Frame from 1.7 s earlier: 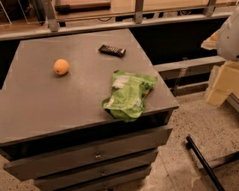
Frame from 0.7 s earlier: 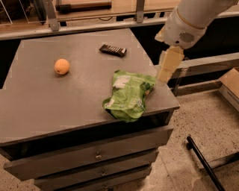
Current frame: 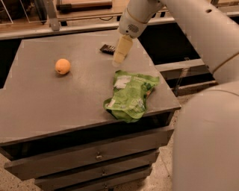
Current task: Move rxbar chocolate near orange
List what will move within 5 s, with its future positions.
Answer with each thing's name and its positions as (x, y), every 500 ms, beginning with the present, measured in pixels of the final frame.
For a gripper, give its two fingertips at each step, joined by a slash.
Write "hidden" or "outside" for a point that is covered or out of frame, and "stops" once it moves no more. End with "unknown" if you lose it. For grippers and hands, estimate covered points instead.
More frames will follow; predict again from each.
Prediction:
dark chocolate rxbar: (112, 51) (112, 51) (112, 51) (112, 51) (112, 51) (112, 51) (110, 52) (107, 54) (106, 53) (106, 53) (106, 49)
robot gripper with yellow fingers: (116, 65)/(118, 30) (108, 56)/(114, 24) (108, 55)/(117, 25) (108, 57)/(119, 30) (106, 58)/(118, 33) (103, 58)/(114, 38) (103, 57)/(109, 45) (104, 56)/(106, 50) (103, 56)/(106, 50) (103, 56)/(106, 50) (104, 50)/(106, 45)

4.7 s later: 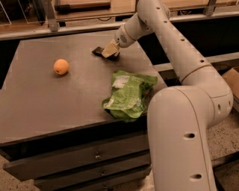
dark chocolate rxbar: (106, 53) (106, 47) (107, 41) (105, 39) (98, 46) (91, 52) (88, 59) (87, 62) (85, 62) (85, 67) (85, 68)
robot gripper with yellow fingers: (103, 56)/(106, 50) (104, 47)/(106, 42) (105, 39)/(105, 35) (103, 35)/(103, 32) (96, 42)/(96, 38) (90, 48)/(89, 45) (86, 56)/(86, 52) (85, 58)/(85, 55) (84, 60)/(84, 56) (81, 65)/(84, 53) (82, 70)/(90, 46)

